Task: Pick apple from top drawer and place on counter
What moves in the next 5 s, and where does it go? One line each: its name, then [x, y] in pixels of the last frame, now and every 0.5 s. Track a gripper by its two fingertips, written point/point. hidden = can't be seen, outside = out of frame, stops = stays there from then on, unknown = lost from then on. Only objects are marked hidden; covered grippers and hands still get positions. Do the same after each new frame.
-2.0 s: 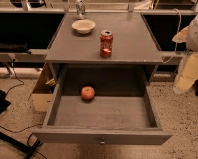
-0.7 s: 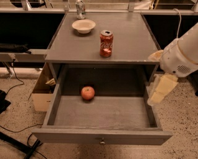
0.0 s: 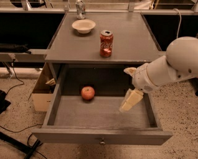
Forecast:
red apple: [88, 93] [88, 93] [88, 93] [88, 93] [88, 93] [88, 93] [87, 93] [85, 91] [88, 81] [95, 68] [101, 54]
robot gripper: [122, 111]/[124, 71] [109, 104]/[117, 67] [104, 107]/[110, 72] [96, 106]/[104, 74] [88, 104]/[97, 75] [83, 104]/[91, 77] [79, 105]/[86, 83] [78, 100]/[83, 83] [81, 89]/[86, 74] [87, 76]/[92, 60] [93, 63]/[97, 47]

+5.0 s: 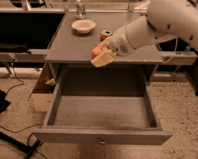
red apple: [101, 54] [111, 30] [119, 13] [118, 9] [121, 6] [126, 6] [131, 10] [131, 20] [130, 32] stops
robot gripper: [93, 63]/[97, 47] [101, 35]/[105, 24] [107, 16]/[111, 7] [106, 11]/[111, 3] [109, 7]/[113, 0] [115, 6]/[120, 1] [120, 9]/[126, 5] [122, 20]/[128, 16] [123, 32]/[127, 27] [122, 33]/[127, 28] [122, 33]/[127, 28]

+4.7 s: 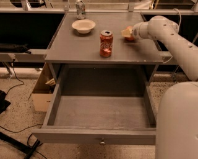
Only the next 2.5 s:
robot gripper: [122, 33]/[127, 28] [121, 33]/[127, 28] [118, 34]/[128, 27] [114, 36]/[129, 27] [117, 33]/[132, 26] [120, 30]/[134, 25]

